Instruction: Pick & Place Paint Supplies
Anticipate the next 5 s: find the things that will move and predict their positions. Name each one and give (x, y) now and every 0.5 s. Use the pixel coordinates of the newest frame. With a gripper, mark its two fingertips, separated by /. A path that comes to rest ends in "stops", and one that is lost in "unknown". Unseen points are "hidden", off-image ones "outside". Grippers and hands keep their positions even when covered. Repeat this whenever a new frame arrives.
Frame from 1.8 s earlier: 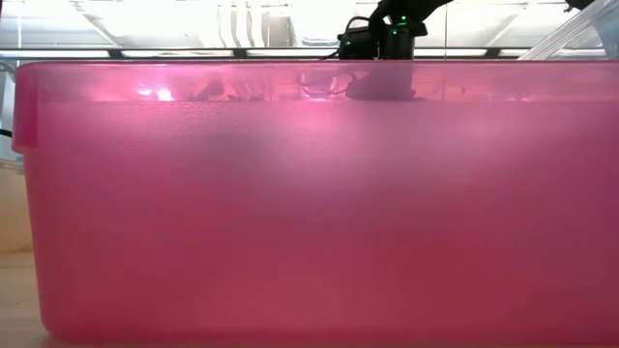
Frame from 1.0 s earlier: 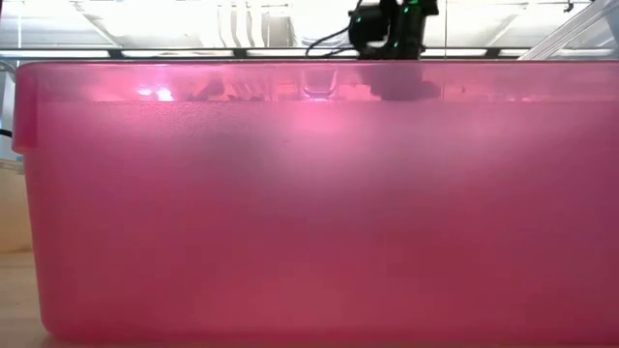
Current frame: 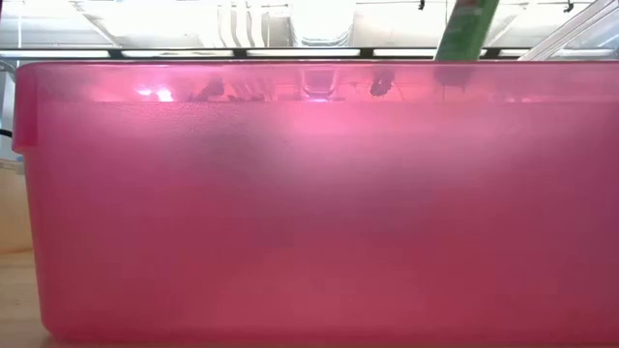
green paint bottle: (465, 29) (509, 10) (559, 6) (602, 24) hidden hidden hidden hidden hidden hidden hidden

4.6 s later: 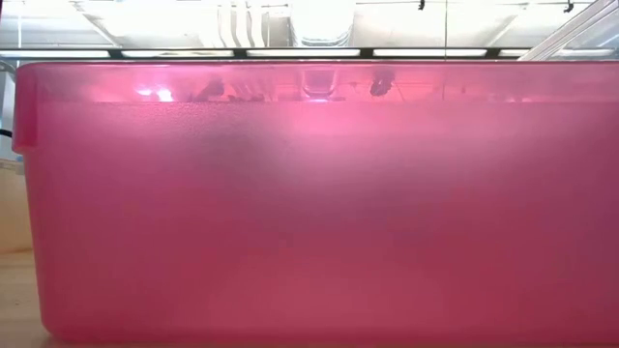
left gripper: outside outside outside outside outside outside (213, 36)/(215, 19) (218, 111)/(253, 101) (218, 159)/(266, 150) (244, 167)/(299, 153) (256, 179)/(314, 162)
right gripper: outside outside outside outside outside outside (415, 18)/(419, 35) (407, 25)/(411, 43) (406, 43)/(410, 59) (404, 26)/(407, 34) outside

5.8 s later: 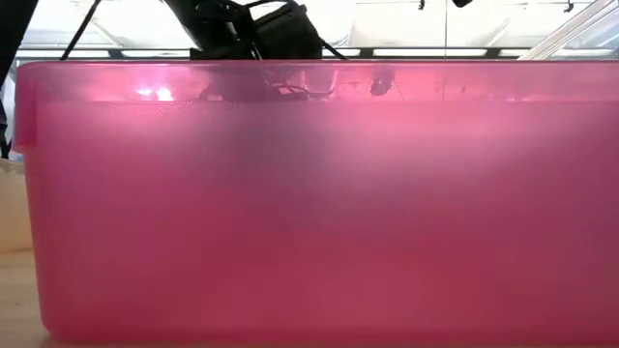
green paint bottle: hidden hidden hidden hidden hidden (349, 66) (361, 33) (366, 19) (374, 5) hidden hidden
clear plastic bin: (583, 50) (583, 50) (583, 50) (583, 50) (583, 50) (582, 50) (576, 49) (561, 46) stops
left gripper: (266, 208)/(321, 189) (276, 232)/(324, 215) (285, 237)/(319, 224) (288, 235)/(321, 222) (324, 174)/(356, 145) (336, 88)/(360, 50) (346, 56)/(369, 15) (358, 38)/(373, 2) (369, 15)/(378, 0) (376, 0)/(385, 0) (390, 0)/(397, 0)

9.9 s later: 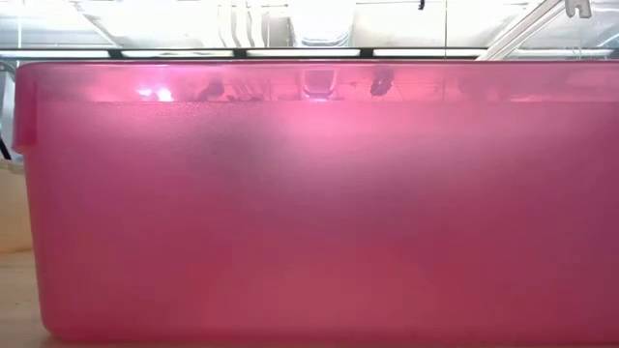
green paint bottle: hidden (472, 1) (476, 6) (501, 10) (533, 17) (561, 30) (572, 36) (580, 42) (583, 46) (585, 49) (587, 50)

